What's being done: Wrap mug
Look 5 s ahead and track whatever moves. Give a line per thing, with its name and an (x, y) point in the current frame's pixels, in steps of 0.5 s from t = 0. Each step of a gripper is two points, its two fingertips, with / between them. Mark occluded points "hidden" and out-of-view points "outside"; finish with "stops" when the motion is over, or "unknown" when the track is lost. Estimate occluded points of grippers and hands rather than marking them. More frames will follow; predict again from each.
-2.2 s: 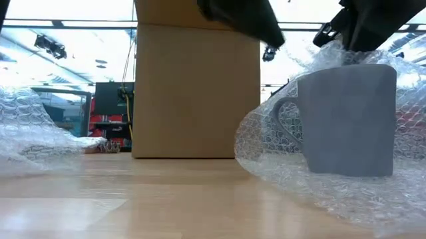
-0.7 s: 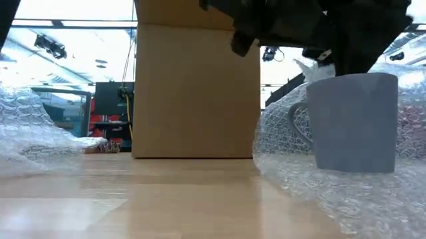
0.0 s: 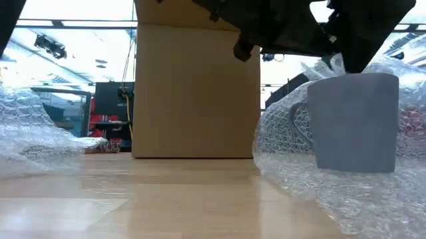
left gripper: (339, 53)/(333, 54) (339, 48)/(332, 50) (339, 76)/(330, 79) (341, 81)/(329, 86) (332, 62)/(323, 66) (313, 49)/(307, 53) (304, 81)/(299, 83) (320, 62)/(315, 68) (329, 48)/(324, 56) stops
right gripper: (349, 72)/(357, 72) (348, 70)/(355, 70) (368, 56)/(375, 57) (355, 51)/(362, 52) (355, 76)/(363, 76) (351, 87)/(359, 87) (347, 101)/(355, 101) (355, 103)/(363, 103) (345, 75)/(353, 75) (354, 75)/(363, 75) (353, 97)/(362, 97)

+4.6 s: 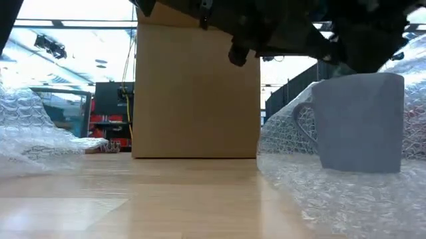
left gripper: (333, 50)/(328, 56) (331, 47)/(326, 53) (332, 48)/(326, 54) (332, 48)/(326, 54) (329, 48)/(324, 54) (332, 44)/(326, 50) (328, 55)/(323, 60) (323, 69)/(317, 74) (320, 79)/(313, 84) (321, 79)/(314, 84) (327, 77)/(320, 83)
right gripper: (359, 80)/(368, 80) (351, 102)/(360, 102) (351, 102)/(360, 102) (343, 84)/(352, 84) (353, 101)/(362, 101) (354, 106)/(363, 106) (355, 101)/(363, 101) (355, 92)/(363, 92) (351, 82)/(360, 82) (364, 83)/(373, 83) (362, 78)/(371, 78)

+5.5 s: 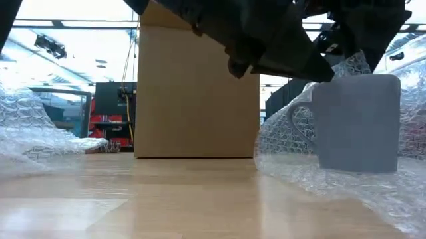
gray mug: (352, 123) (353, 122) (354, 123) (354, 123) (356, 123) (357, 122) (357, 123) (361, 122) (351, 123) stops
left gripper: (333, 76)/(326, 81) (350, 104)/(339, 100) (348, 108)/(337, 103) (348, 108)/(337, 103) (350, 106)/(339, 101) stops
right gripper: (359, 73)/(368, 73) (365, 110)/(373, 110) (353, 76)/(361, 76) (365, 78)/(373, 78) (369, 94)/(378, 94) (372, 99)/(381, 99) (377, 71)/(386, 70) (386, 90)/(395, 90) (370, 104)/(379, 104) stops

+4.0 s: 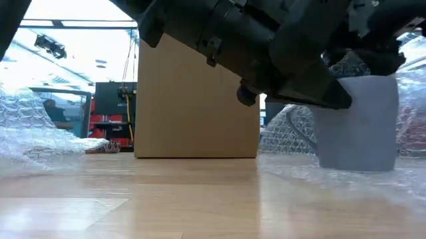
gray mug: (351, 123) (351, 123) (350, 123) (350, 123) (351, 123) (351, 123) (351, 124) (352, 125) (349, 125) (336, 125) (336, 125)
clear bubble wrap sheet: (353, 135) (353, 135) (353, 134) (353, 135) (353, 139) (354, 143) (354, 146) (354, 145) (351, 150) (331, 164) (331, 164)
right gripper: (370, 104)/(379, 104) (371, 104)/(380, 104) (371, 105)/(380, 105) (371, 105)/(380, 105) (369, 108)/(379, 108) (368, 110)/(377, 110) (365, 102)/(374, 102) (366, 69)/(375, 68) (386, 84)/(394, 84) (352, 74)/(361, 74) (348, 77)/(357, 77)

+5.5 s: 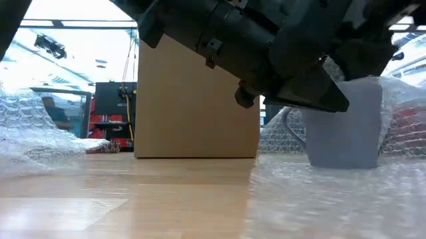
clear bubble wrap sheet: (344, 160) (346, 158) (347, 156) (347, 156) (347, 155) (347, 155) (347, 155) (347, 155) (344, 158) (340, 145) (343, 138)
left gripper: (348, 108)/(338, 104) (348, 108)/(338, 104) (345, 101)/(336, 98) (337, 83)/(329, 83) (329, 66)/(323, 69) (326, 59)/(320, 64) (326, 59)/(320, 64) (329, 56)/(324, 62) (322, 63)/(316, 68) (320, 64)/(314, 70) (270, 70)/(265, 75)
right gripper: (351, 101)/(361, 101) (342, 89)/(350, 89) (337, 82)/(343, 82) outside outside outside (391, 58)/(395, 50) outside outside outside outside

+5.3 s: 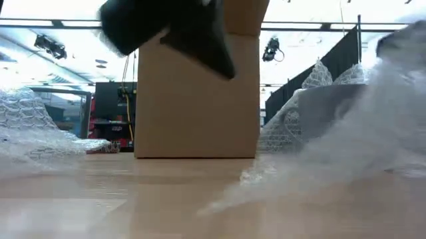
gray mug: (333, 126) (333, 126) (333, 126) (334, 126) (335, 125) (339, 125) (344, 125) (346, 125) (345, 124) (344, 124) (341, 124)
clear bubble wrap sheet: (345, 136) (339, 157) (338, 161) (336, 161) (333, 162) (333, 135) (333, 109) (334, 97) (337, 108) (336, 117) (326, 116)
left gripper: (234, 74)/(228, 78) (235, 110)/(228, 114) (290, 54)/(282, 62) (311, 21)/(298, 30) (321, 1)/(303, 9) (315, 13)/(300, 21) (309, 25)/(296, 34) (298, 45)/(288, 54) (280, 79)/(272, 85) (283, 97)/(277, 100) (336, 70)/(329, 73)
right gripper: (378, 52)/(382, 42) outside outside outside outside outside outside outside outside (345, 80)/(361, 81) (341, 85)/(353, 85)

